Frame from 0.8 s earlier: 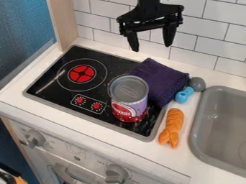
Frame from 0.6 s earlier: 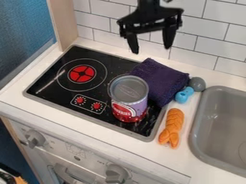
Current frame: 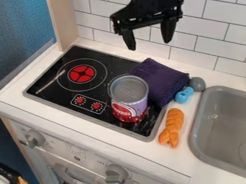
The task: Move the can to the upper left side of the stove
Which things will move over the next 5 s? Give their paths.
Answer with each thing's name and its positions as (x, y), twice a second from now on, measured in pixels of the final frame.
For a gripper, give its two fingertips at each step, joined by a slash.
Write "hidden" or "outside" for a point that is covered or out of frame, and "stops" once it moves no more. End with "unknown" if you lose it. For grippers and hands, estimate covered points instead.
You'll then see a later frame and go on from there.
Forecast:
toy cherry can: (129, 99) (129, 99) (129, 99) (129, 99) (119, 93) (106, 85) (98, 76) (93, 66) (87, 58) (81, 55) (80, 54)
black robot gripper: (132, 50)/(167, 42) (129, 88)/(163, 77) (131, 118)/(162, 103) (130, 125)/(159, 111) (121, 114)/(148, 99) (110, 102)/(133, 87) (103, 92)/(125, 77) (96, 79)/(118, 66) (89, 69)/(110, 56) (85, 64)/(104, 51) (91, 70)/(112, 59)

